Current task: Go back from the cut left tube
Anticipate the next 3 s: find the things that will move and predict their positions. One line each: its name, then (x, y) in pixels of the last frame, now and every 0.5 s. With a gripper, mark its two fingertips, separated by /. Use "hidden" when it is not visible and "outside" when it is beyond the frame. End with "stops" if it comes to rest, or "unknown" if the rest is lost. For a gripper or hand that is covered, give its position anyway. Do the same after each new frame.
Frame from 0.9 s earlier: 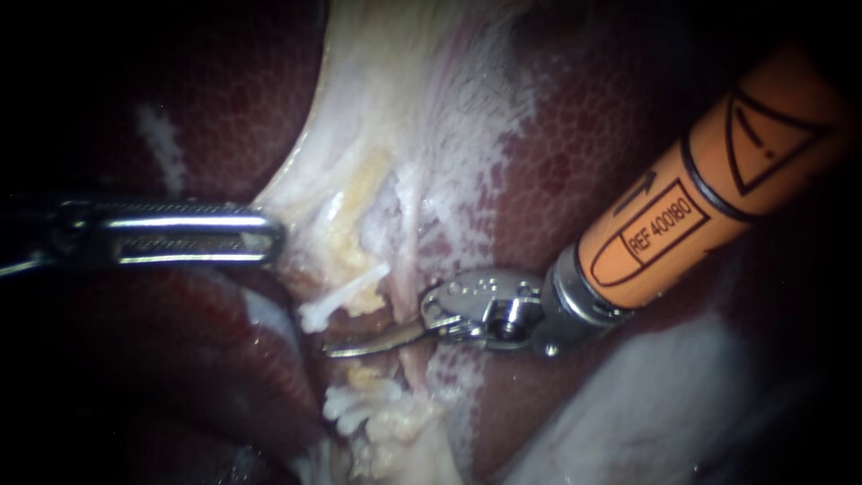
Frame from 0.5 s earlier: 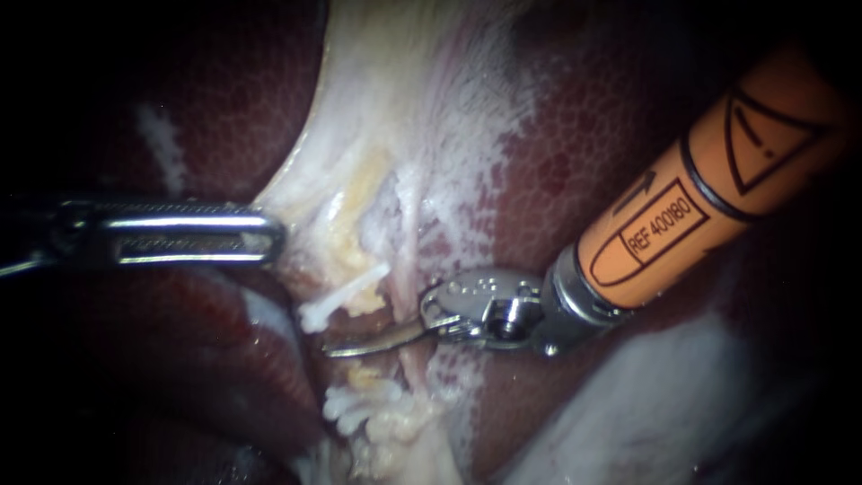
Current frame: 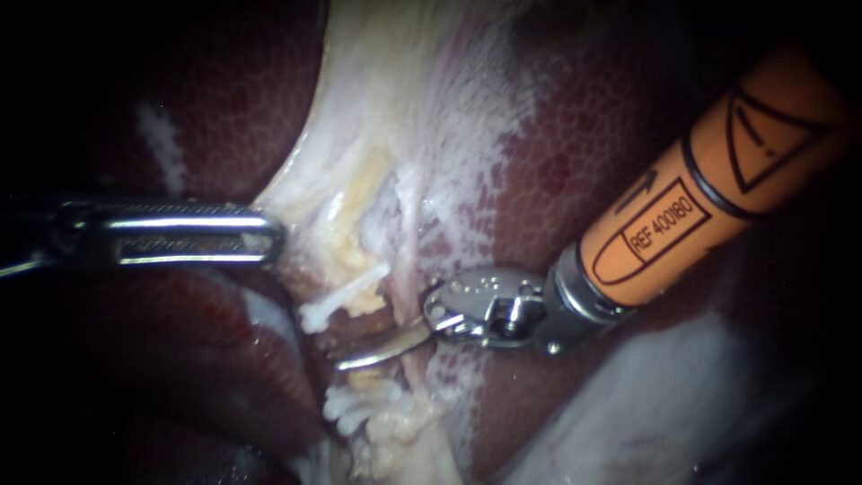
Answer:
pale gallbladder with clipped duct: (361, 156) (361, 156) (361, 153) (362, 150) (363, 148) (380, 146) (400, 143)
left forceps gripper: (280, 232)/(279, 256) (280, 231)/(279, 255) (280, 225)/(279, 249) (281, 221)/(280, 246) (283, 219)/(281, 243) (316, 219)/(314, 242) (358, 219)/(355, 241)
right scissors gripper: (325, 349)/(337, 366) (338, 341)/(365, 386) (390, 321)/(421, 382) (469, 262)/(503, 336) (515, 225)/(542, 310) (527, 222)/(551, 309) (532, 224)/(557, 312)

